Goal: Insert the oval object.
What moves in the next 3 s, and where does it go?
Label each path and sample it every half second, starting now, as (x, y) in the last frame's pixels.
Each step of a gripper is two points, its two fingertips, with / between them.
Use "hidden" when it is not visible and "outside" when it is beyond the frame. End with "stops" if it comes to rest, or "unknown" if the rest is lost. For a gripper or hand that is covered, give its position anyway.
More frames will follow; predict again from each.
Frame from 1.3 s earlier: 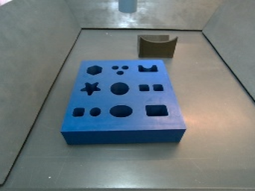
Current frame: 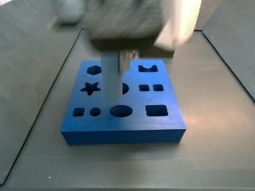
gray-blue oval peg: (111, 73) (109, 78) (108, 76) (113, 79) (121, 85) (121, 88) hidden
gripper: (124, 69)/(108, 61) (120, 78)/(108, 67) (117, 78)/(113, 65) (116, 86)/(118, 72) (129, 97)/(131, 83) (122, 95)/(125, 81) (123, 99)/(126, 85)

